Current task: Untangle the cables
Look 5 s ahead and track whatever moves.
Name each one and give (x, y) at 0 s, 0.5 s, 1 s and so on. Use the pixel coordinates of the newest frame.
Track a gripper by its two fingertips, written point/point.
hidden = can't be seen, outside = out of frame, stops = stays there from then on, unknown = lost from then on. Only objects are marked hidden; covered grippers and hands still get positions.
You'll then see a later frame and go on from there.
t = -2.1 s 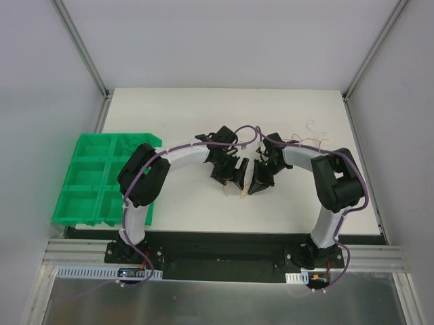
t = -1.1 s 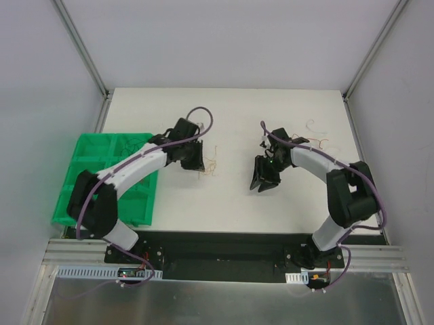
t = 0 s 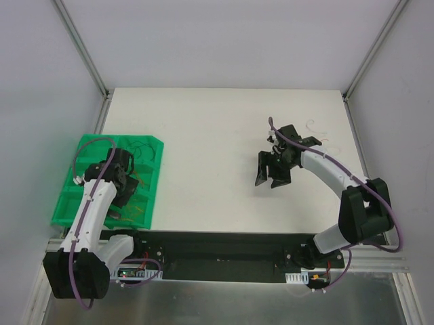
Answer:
red cable: (304, 142) (304, 142) (303, 144) (283, 166) (273, 174) (268, 177) (233, 188) (232, 186) stops
white cable: (319, 134) hidden (319, 134) (307, 141) (293, 147) (286, 152) (251, 176) (248, 175) stops
black cable: hidden (289, 153) (292, 152) (260, 185) (244, 201) stops
white cable: hidden (283, 161) (283, 160) (255, 194) (238, 212) stops
robot's left gripper: (116, 217)/(130, 194) (137, 178)/(161, 165) (173, 175)/(194, 173) (186, 178)/(205, 177) (202, 178)/(221, 181) (207, 179)/(225, 184) (219, 181)/(235, 184) (219, 174)/(234, 173) (233, 165)/(243, 164) (243, 164)/(244, 164) (242, 168)/(243, 167)
robot's right gripper: (256, 184)/(271, 186) (288, 155)/(309, 165) (292, 136)/(301, 142) (251, 180)/(259, 181) (295, 143)/(308, 151) (283, 154)/(284, 154) (257, 171)/(269, 175) (251, 178)/(258, 181) (247, 172)/(252, 175) (246, 168)/(250, 170) (248, 171)/(248, 171)

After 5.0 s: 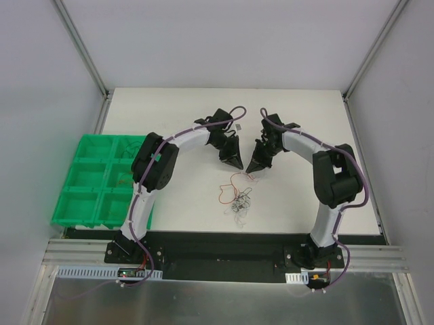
red cable: (233, 186) (258, 172) (273, 170) (274, 160) (284, 165) (296, 173) (310, 180) (294, 182) (282, 186) (276, 188) (275, 189)
white cable: (249, 175) (239, 164) (227, 161) (219, 162) (210, 151) (199, 138) (153, 110) (147, 109) (127, 125) (114, 134) (102, 136)
robot's left gripper: (243, 167)/(244, 167) (205, 159)/(206, 159) (196, 154)/(197, 154) (197, 155)/(197, 155) (170, 135)/(171, 135) (154, 115)/(155, 115) (123, 90)/(124, 89) (116, 82)/(117, 81) (112, 93)/(113, 92) (84, 94)/(85, 94) (73, 96)/(74, 95)
robot's right gripper: (248, 171)/(248, 171) (281, 157)/(281, 157) (304, 162)/(304, 162) (290, 147)/(290, 147) (331, 144)/(331, 144) (326, 165)/(326, 165) (326, 171)/(326, 171) (302, 166)/(302, 166) (286, 170)/(286, 170) (275, 175)/(275, 175) (274, 175)/(274, 175)

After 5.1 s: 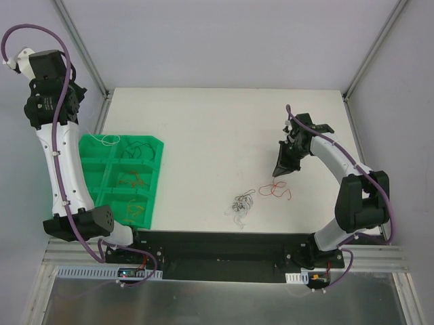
red cable: (275, 189) (275, 189) (275, 189) (275, 189) (275, 189) (270, 190) (267, 191) (254, 173) (237, 156) (228, 156) (194, 154)
white cable: (100, 137) (100, 142) (85, 145) (91, 147) (104, 150) (103, 148) (101, 148) stops
robot's left gripper: (71, 96)/(72, 95) (67, 110)/(68, 109) (50, 116)/(51, 115) (87, 128)/(88, 127) (109, 143)/(110, 142) (108, 137)/(109, 136) (106, 144)/(121, 134) (180, 141)/(196, 139) (220, 148)/(230, 146) (228, 150)/(229, 150) (175, 131)/(176, 131)
robot's right gripper: (274, 175)/(274, 175) (274, 175)/(274, 175) (274, 176)/(274, 176) (275, 175)/(275, 175) (276, 174)/(276, 174) (270, 174)/(270, 174) (267, 175)/(267, 175) (263, 153)/(263, 153) (242, 133)/(242, 133) (237, 136)/(238, 137) (245, 145)/(257, 149)

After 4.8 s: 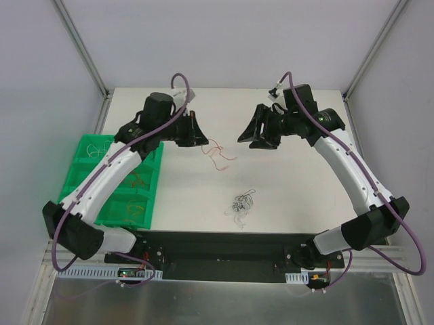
red cable: (217, 154) (169, 155) (137, 163) (133, 176) (134, 178) (134, 179) (134, 179) (134, 179) (134, 179) hidden hidden
black cable: (242, 200) (242, 200) (242, 200) (242, 200) (242, 200) (242, 200) (234, 192) (228, 189) (235, 195) (243, 196) (243, 192)
white cable: (238, 213) (238, 213) (238, 213) (238, 213) (238, 213) (238, 213) (233, 204) (227, 199) (230, 207) (236, 212) (240, 209)
robot's left gripper: (207, 141)/(208, 141) (147, 140)/(148, 140) (133, 155)/(134, 155) (116, 176)/(128, 169) (133, 161)/(148, 151) (218, 180)/(227, 181) (217, 181)/(227, 182) (164, 132)/(183, 133) (203, 168)/(216, 169) (228, 191)/(238, 191) (235, 197)/(242, 197)
robot's right gripper: (239, 140)/(250, 146) (248, 151)/(260, 155) (254, 155)/(266, 158) (257, 158)/(269, 161) (254, 176)/(266, 179) (247, 199)/(253, 200) (243, 196)/(243, 196) (225, 144)/(225, 144) (247, 202)/(247, 202) (246, 196)/(246, 196) (247, 195)/(247, 195)

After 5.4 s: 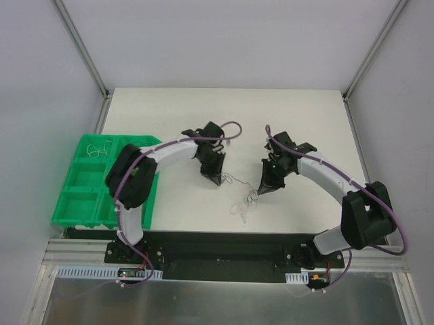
black cable: (242, 188) (219, 154) (212, 153) (199, 154) (169, 139) (178, 138) (229, 162) (218, 179) (218, 176) stops
white cable: (243, 207) (266, 174) (279, 176) (293, 187) (298, 192) (297, 193) (296, 193) (296, 191) stops
robot's left gripper: (219, 183)/(220, 183) (159, 126)/(160, 126) (132, 124)/(134, 124) (135, 129)/(136, 128) (109, 129)/(110, 129) (163, 120)/(164, 120) (201, 132)/(202, 133) (203, 165)/(218, 163) (199, 163)/(208, 161) (193, 170)/(203, 168) (190, 175)/(200, 173)
robot's right gripper: (259, 192)/(259, 192) (303, 170)/(303, 170) (326, 180)/(326, 180) (336, 184)/(336, 184) (337, 178)/(337, 178) (320, 174)/(320, 174) (316, 175)/(317, 175) (279, 169)/(296, 169) (231, 173)/(242, 180) (220, 161)/(227, 170) (223, 164)/(223, 164)

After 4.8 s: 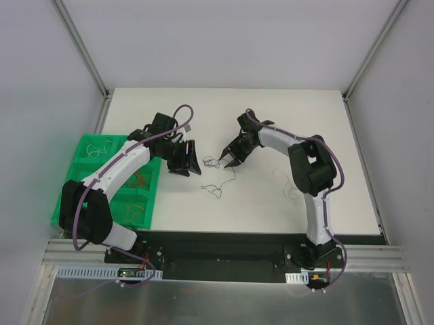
black cable: (218, 174) (220, 175) (222, 179) (222, 179) (220, 181) (220, 183) (220, 183) (199, 180) (176, 176) (183, 175) (185, 175)
robot's left gripper: (190, 174)/(201, 172) (192, 172)/(204, 170) (210, 165)/(217, 165) (210, 165)/(217, 167) (212, 166)/(217, 167) (212, 167)/(215, 168) (213, 167)/(214, 168) (192, 158)/(193, 158) (160, 145)/(161, 145) (173, 142)/(174, 142) (178, 142)/(179, 142)
robot's right gripper: (220, 161)/(225, 166) (224, 164)/(224, 164) (227, 163)/(227, 163) (226, 165)/(226, 165) (225, 165)/(225, 165) (223, 168)/(223, 168) (225, 169)/(225, 169) (262, 163)/(262, 163) (265, 158)/(267, 160) (205, 153)/(214, 158) (194, 159)/(202, 173)

